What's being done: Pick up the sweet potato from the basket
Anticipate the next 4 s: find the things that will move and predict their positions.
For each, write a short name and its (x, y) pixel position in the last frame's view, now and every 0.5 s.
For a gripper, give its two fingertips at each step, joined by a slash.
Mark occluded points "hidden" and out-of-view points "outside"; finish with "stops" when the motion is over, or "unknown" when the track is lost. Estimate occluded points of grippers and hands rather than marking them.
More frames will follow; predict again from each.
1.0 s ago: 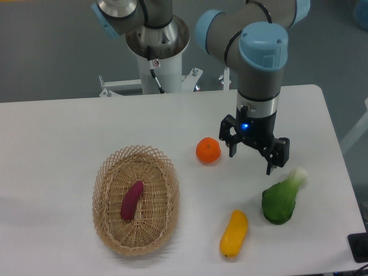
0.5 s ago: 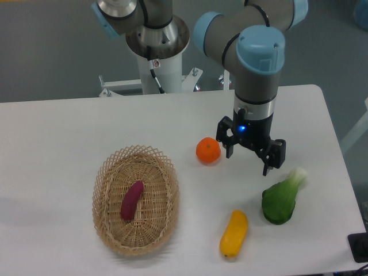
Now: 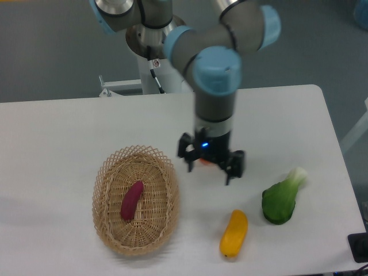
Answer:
purple sweet potato: (132, 200) (132, 200) (132, 200) (132, 200) (132, 200) (133, 201) (134, 201) (175, 182) (210, 167)
gripper: (234, 178)/(200, 166) (165, 192)/(133, 182) (152, 203)/(124, 192) (148, 204)/(121, 193) (146, 203)/(119, 191) (141, 203)/(130, 197) (139, 202)/(131, 197) (172, 191)/(163, 186) (241, 154)/(231, 149)

